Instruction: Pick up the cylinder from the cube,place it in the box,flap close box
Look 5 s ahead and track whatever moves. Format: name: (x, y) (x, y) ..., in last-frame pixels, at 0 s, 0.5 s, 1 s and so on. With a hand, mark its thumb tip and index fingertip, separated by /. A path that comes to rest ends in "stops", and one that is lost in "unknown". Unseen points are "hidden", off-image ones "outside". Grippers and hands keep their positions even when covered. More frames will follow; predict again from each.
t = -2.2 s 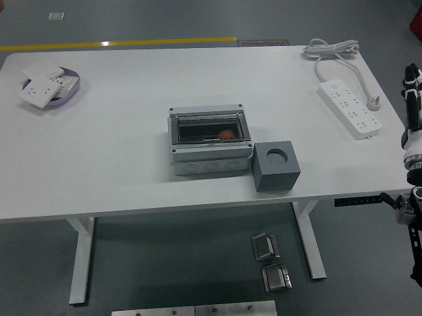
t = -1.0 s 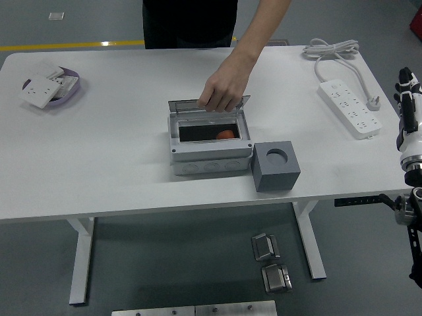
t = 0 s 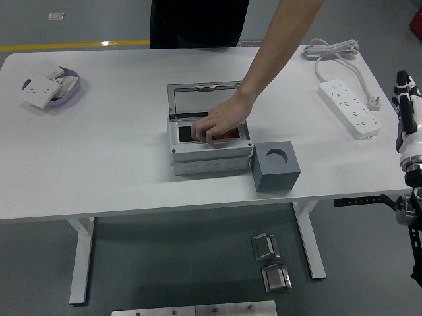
orange cylinder: (224, 136) (218, 136) (224, 136) (269, 141) (280, 148) stops
white and black robot hand: (400, 74)/(404, 72) (405, 73)/(408, 71) (412, 75)/(413, 73) (421, 88)/(419, 83) (421, 89)/(418, 74) (360, 113)/(346, 86) (312, 114)/(318, 91) (281, 120)/(292, 99) (266, 132)/(275, 113) (263, 137)/(271, 120) (265, 137)/(269, 122)
human hand on the right: (206, 134)/(194, 137) (201, 134)/(182, 139) (209, 132)/(193, 139) (266, 127)/(276, 130) (277, 109)/(291, 104) (90, 29)/(103, 34) outside outside outside outside outside

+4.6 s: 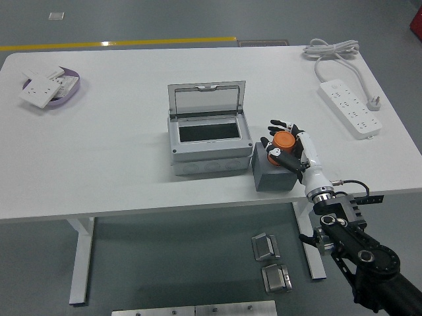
orange cylinder: (281, 148) (281, 148) (278, 149) (280, 147) (280, 130) (280, 119) (275, 115) (272, 116) (268, 118) (252, 125) (225, 128)
white and black robot hand: (262, 138)/(271, 121) (266, 137)/(269, 123) (266, 140)/(264, 126) (270, 134)/(267, 126) (267, 118)/(264, 111) (263, 111)/(259, 103) (257, 110)/(253, 101) (253, 112)/(249, 102) (249, 113)/(245, 104) (234, 126)/(230, 116) (209, 133)/(205, 122)

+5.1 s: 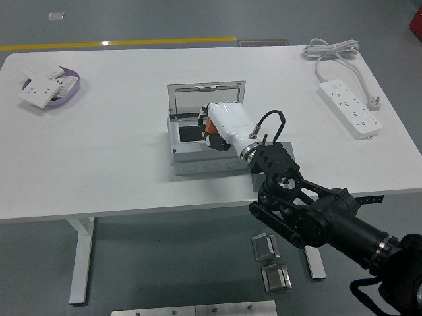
orange cylinder: (220, 128) (212, 128) (210, 127) (208, 126) (207, 125) (203, 128) (199, 134) stops
white and black robot hand: (204, 134)/(200, 123) (197, 136)/(191, 124) (195, 135)/(187, 122) (193, 135)/(182, 119) (192, 134)/(181, 118) (190, 136)/(180, 117) (187, 124)/(182, 99) (187, 90)/(191, 59) (197, 84)/(204, 59) (196, 101)/(202, 79) (190, 113)/(193, 90)

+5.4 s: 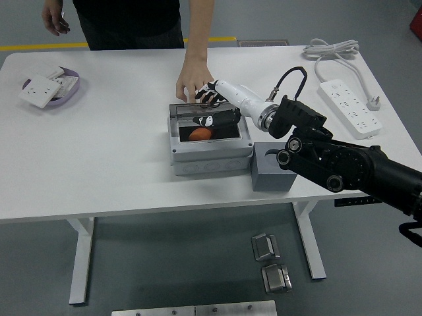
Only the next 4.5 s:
transparent hinged box lid: (208, 110) (209, 128) stops
white and black robot hand: (193, 120)/(196, 97) (193, 140)/(193, 118) (216, 119)/(219, 97) (290, 93)/(298, 73) (382, 159)/(387, 138) (418, 184)/(421, 164) (416, 182)/(421, 162) (411, 180)/(421, 160) (409, 178)/(421, 158) (408, 177)/(421, 157)
human hand on the right: (185, 101)/(193, 103) (187, 99)/(194, 111) (105, 70)/(113, 76) outside outside outside outside outside outside outside
human hand on the left: (66, 32)/(58, 36) (88, 19)/(80, 22) outside outside outside outside outside outside outside outside

